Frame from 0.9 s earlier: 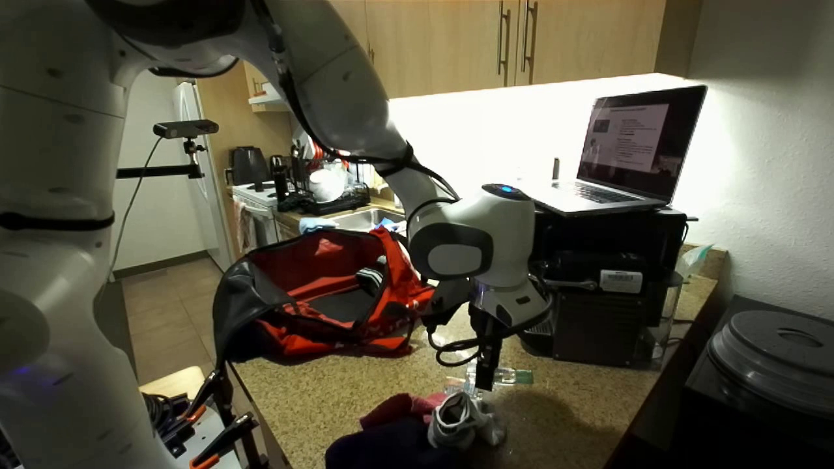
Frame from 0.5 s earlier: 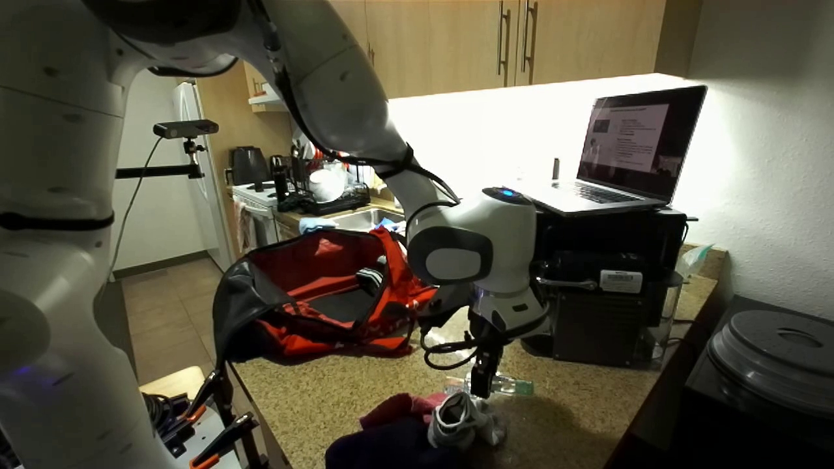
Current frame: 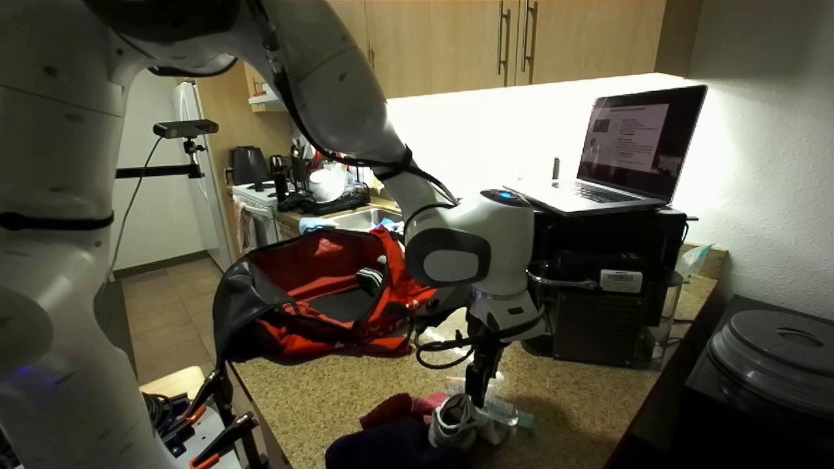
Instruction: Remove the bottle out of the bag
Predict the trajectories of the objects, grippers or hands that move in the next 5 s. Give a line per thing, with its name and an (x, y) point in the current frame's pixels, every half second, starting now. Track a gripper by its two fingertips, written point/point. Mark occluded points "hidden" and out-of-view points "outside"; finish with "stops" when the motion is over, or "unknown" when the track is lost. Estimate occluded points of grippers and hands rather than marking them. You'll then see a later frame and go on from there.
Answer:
gripper: (477, 403)/(489, 377) (469, 393)/(480, 360) (453, 352)/(453, 323) (424, 335)/(421, 309) (389, 335)/(387, 316) (366, 313)/(361, 300) (370, 292)/(364, 280) (376, 258)/(369, 248) (377, 259)/(369, 248) (384, 247)/(371, 239) (396, 232)/(372, 226)

